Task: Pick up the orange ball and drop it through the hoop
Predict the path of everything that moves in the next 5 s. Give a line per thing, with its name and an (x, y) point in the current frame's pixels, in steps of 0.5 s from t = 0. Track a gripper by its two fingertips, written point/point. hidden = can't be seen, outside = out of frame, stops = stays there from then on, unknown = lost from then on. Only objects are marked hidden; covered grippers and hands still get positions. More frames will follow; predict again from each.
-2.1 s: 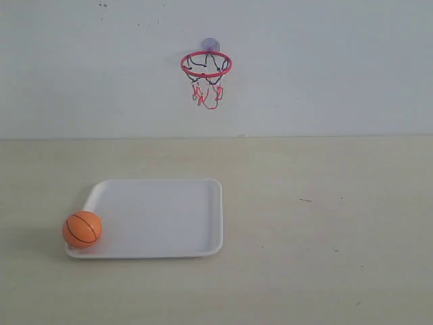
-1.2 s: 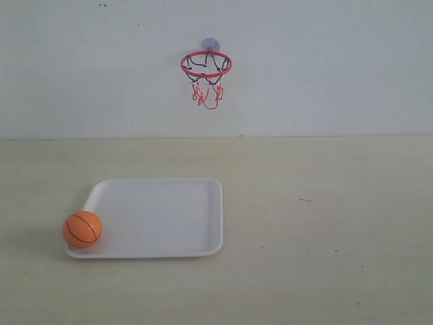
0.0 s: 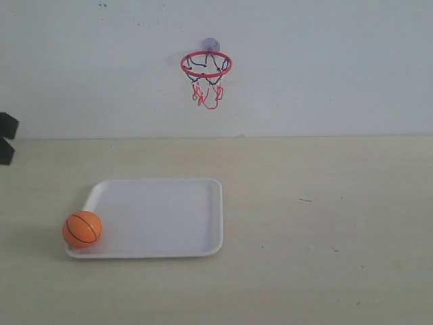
small orange basketball: (82, 230) (82, 230) (82, 230) (82, 230) (85, 232) (96, 180) (131, 89) (180, 39) (200, 35) (199, 39) (225, 82)
robot's left gripper: outside/(13, 157) (16, 203)/(61, 209) (55, 212)/(94, 226) (65, 221)/(103, 233) (70, 228)/(100, 237) (75, 207)/(102, 214) (126, 81)/(150, 84) (180, 33)/(199, 31) (191, 31)/(211, 27) (191, 41)/(211, 36) (184, 42)/(209, 35)

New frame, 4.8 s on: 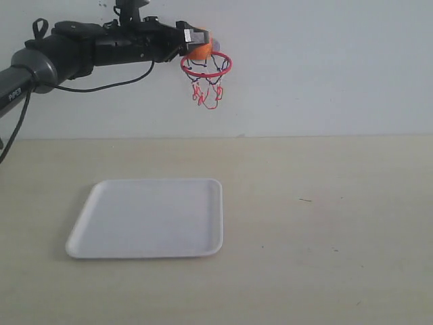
small orange basketball: (198, 45) (267, 138) (335, 138) (398, 139) hidden hidden hidden hidden hidden hidden hidden
robot's left gripper: (187, 42)/(209, 36) (182, 41)/(206, 35) (142, 58)/(143, 57) (138, 84)/(139, 82) (134, 141)/(134, 140) (110, 222)/(110, 221) (88, 307)/(88, 309) (87, 310)/(87, 311) (27, 256)/(29, 258) outside outside

